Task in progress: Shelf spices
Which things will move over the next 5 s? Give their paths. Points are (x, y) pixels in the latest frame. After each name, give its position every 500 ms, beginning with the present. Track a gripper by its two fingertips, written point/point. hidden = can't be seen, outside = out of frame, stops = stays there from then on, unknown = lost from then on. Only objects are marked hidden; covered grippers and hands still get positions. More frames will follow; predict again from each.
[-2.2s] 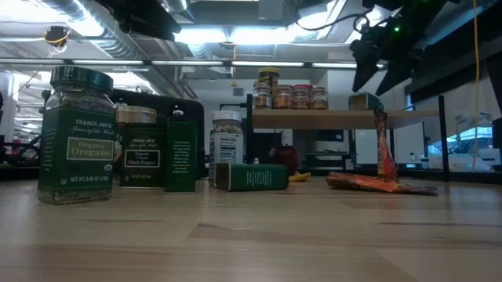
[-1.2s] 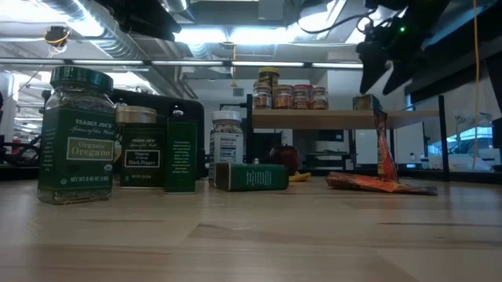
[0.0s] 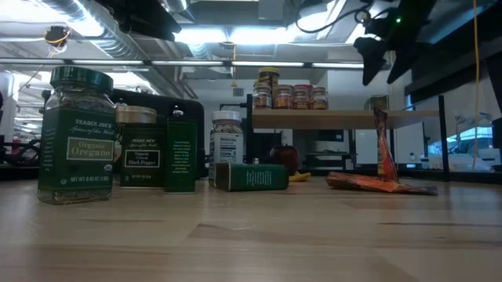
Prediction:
green-lidded oregano jar: (377, 103) (376, 104) (374, 104) (370, 99) (358, 63) (308, 18) (276, 9) (267, 9) (263, 7) (259, 6) (252, 2)
robot's left gripper: (176, 37)/(180, 30) (176, 37)/(180, 30) (176, 37)/(180, 30) (176, 37)/(180, 30) (179, 40)/(185, 31) (218, 21)/(220, 8) (233, 6)/outside (243, 4)/outside outside outside outside
robot's right gripper: (365, 85)/(389, 83) (359, 104)/(384, 102) (365, 112)/(386, 109) (371, 111)/(385, 109) (361, 66)/(372, 69) (332, 10)/(333, 21) (293, 19)/(292, 28) (284, 19)/(283, 28) (281, 7)/(279, 19) (280, 10)/(279, 22) outside

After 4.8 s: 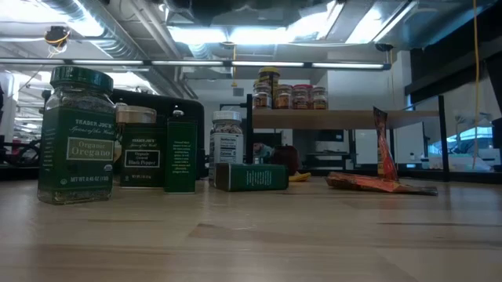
green-lidded oregano jar: (254, 2) (249, 2) (249, 11) (249, 20) (239, 61) (205, 120) (199, 130) (201, 137) (202, 139) (203, 139) (206, 140)
robot's left gripper: outside outside outside (238, 1)/outside (236, 42)/(219, 24) (208, 101)/(184, 90) (215, 101)/(192, 88) (221, 113)/(198, 103) (228, 121)/(206, 112) (238, 119)/(219, 111) (236, 88)/(218, 80)
robot's right gripper: outside outside/(291, 6) outside/(282, 11) outside (339, 18)/(330, 27) (338, 21)/(331, 30) (340, 32)/(333, 39) stops

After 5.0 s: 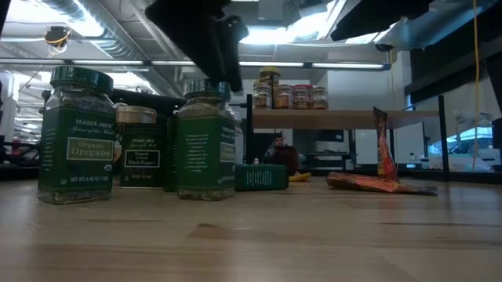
green-lidded oregano jar: (206, 140) (204, 140) (207, 141) (212, 142) (219, 142) (222, 141) (222, 140) (222, 140) (222, 140) (227, 137) (232, 133)
green-lidded oregano jar: (77, 136) (77, 136) (77, 136) (77, 136) (77, 136) (77, 136) (66, 136) stops
robot's left gripper: (236, 88)/(218, 80) (199, 50)/(177, 49) (195, 105)/(180, 118) (207, 113)/(196, 125) (209, 114)/(200, 126) (207, 115)/(199, 127) (189, 103)/(176, 114) (175, 36)/(162, 37) (155, 39)/(143, 43) stops
robot's right gripper: (338, 29)/(333, 39) (301, 62)/(301, 63) (258, 110)/(266, 104) (242, 122)/(253, 115) (244, 132)/(251, 121) (249, 131)/(251, 119) (288, 54)/(285, 67) (253, 24)/(255, 53) (207, 84)/(214, 99) (210, 97)/(217, 108) (215, 103)/(219, 108)

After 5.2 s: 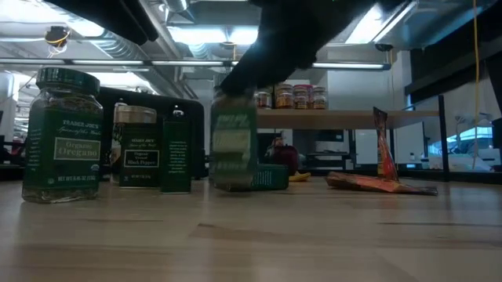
green-lidded oregano jar: (234, 132) (303, 62) (356, 42) (374, 73) (379, 94) (385, 96) stops
robot's right gripper: (225, 90)/(227, 96) (299, 28)/(298, 33) (353, 25)/(359, 26) (360, 64)/(372, 64) (369, 84)/(382, 84) (373, 85)/(387, 84) (374, 92)/(388, 90) (373, 93)/(389, 90) (371, 82)/(389, 79) (349, 64)/(364, 64) (313, 23)/(321, 32)

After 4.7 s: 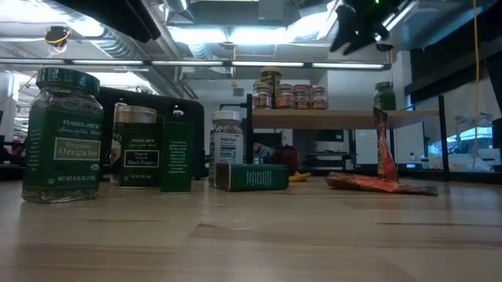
green-lidded oregano jar: (64, 136) (64, 136) (64, 136) (64, 136) (78, 152) (89, 161) (98, 166) (107, 171) (103, 173) (100, 174) (97, 173)
green pepper tin: (177, 155) (177, 155) (177, 155) (177, 155) (177, 155) (179, 155) (181, 155) (184, 155) (188, 155) (191, 155) (193, 155)
robot's left gripper: (158, 36)/(149, 39) (159, 36)/(150, 38) (143, 53)/(124, 52) (95, 71)/(64, 58) (68, 89)/(24, 74) (80, 78)/(44, 63) (95, 129)/(73, 131) (116, 155)/(95, 155) (98, 150)/(65, 144) (40, 147)/outside (33, 167)/outside
robot's right gripper: (331, 52)/(343, 55) (307, 14)/(310, 25) (277, 49)/(272, 56) (271, 62)/(266, 69) (269, 61)/(265, 68) (269, 72)/(265, 77) (268, 72)/(264, 77) (268, 71)/(264, 77) (249, 77)/(245, 88) (168, 78)/(177, 88) (127, 122)/(133, 112)

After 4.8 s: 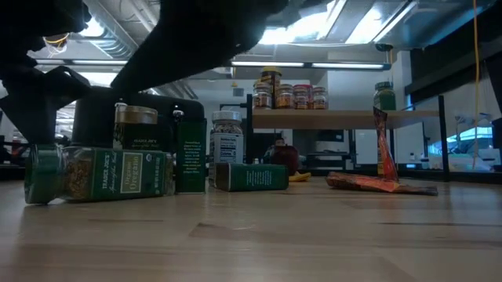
green-lidded oregano jar: (100, 174) (93, 171) (91, 160) (92, 147) (99, 126) (138, 70) (162, 38) (164, 42) (166, 45) (174, 53) (180, 53)
green pepper tin: (191, 155) (198, 155) (205, 155) (211, 156) (217, 156) stops
robot's left gripper: (43, 148)/outside (7, 185)/outside (3, 185)/outside (8, 184)/outside outside (51, 68)/outside (104, 52)/(65, 26) (124, 32)/(80, 1) (142, 23)/outside (163, 47)/(134, 28) (174, 47)/(149, 32)
robot's right gripper: (122, 91)/(133, 87) (125, 142)/(129, 135) (125, 182)/(127, 169) (121, 195)/(125, 186) (149, 135)/(148, 138) (189, 117)/(184, 121) (178, 51)/(182, 76) (178, 60)/(184, 82) (177, 58)/(184, 80) (181, 75)/(189, 93) (179, 69)/(189, 89)

